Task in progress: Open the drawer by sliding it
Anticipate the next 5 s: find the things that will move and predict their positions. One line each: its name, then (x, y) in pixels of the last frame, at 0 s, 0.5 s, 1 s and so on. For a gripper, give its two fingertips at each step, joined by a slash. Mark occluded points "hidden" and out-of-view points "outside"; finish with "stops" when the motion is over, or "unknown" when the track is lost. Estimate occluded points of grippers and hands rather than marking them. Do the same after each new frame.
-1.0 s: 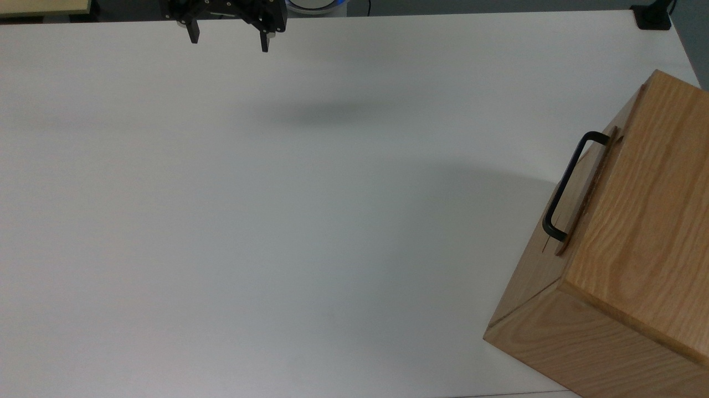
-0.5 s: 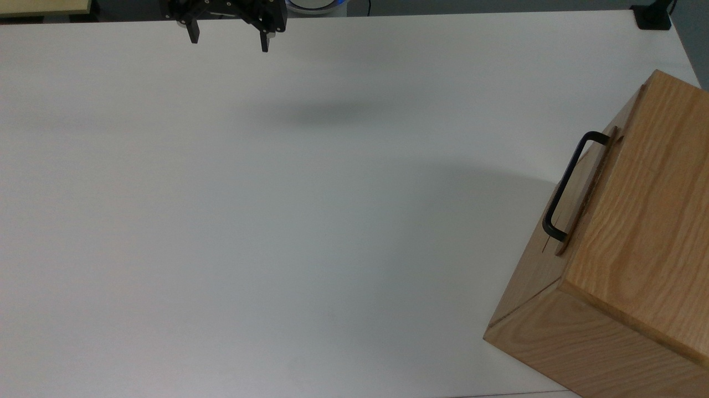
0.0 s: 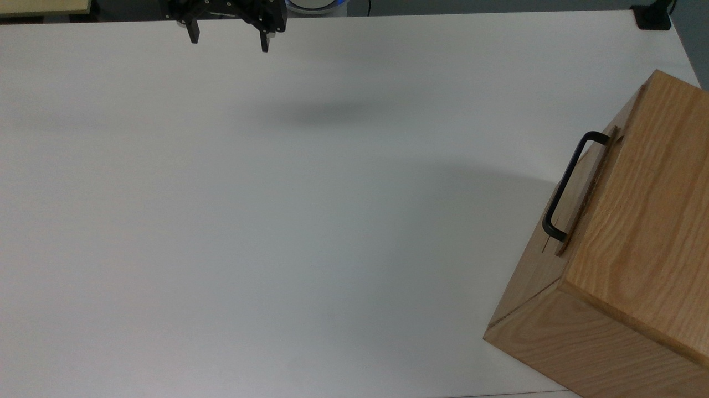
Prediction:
wooden drawer with black handle: (684, 239) (684, 239) (684, 239) (684, 239) (684, 239) (684, 239) (684, 239) (684, 239) (684, 239) (682, 238) (664, 230)
gripper: (200, 43)/(263, 51) (200, 43)/(263, 51) (202, 44)/(265, 52) (218, 48)/(280, 53) (289, 49)/(348, 45) (385, 90)/(442, 90) (463, 115)/(526, 115) (529, 153)/(590, 152) (550, 174)/(603, 174) (569, 178)/(603, 178) (555, 173)/(590, 173)

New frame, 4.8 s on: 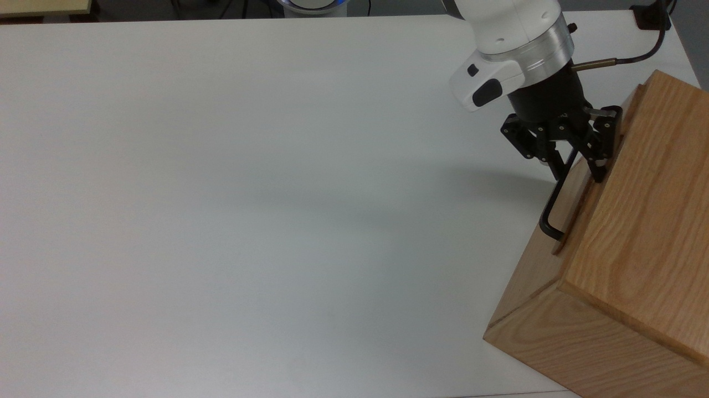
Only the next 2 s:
wooden drawer with black handle: (680, 237) (626, 213) (544, 177) (504, 160) (496, 156)
gripper: (566, 177)/(600, 177) (509, 153)/(541, 153) (423, 115)/(452, 115) (376, 95)/(404, 94) (306, 60)/(363, 56)

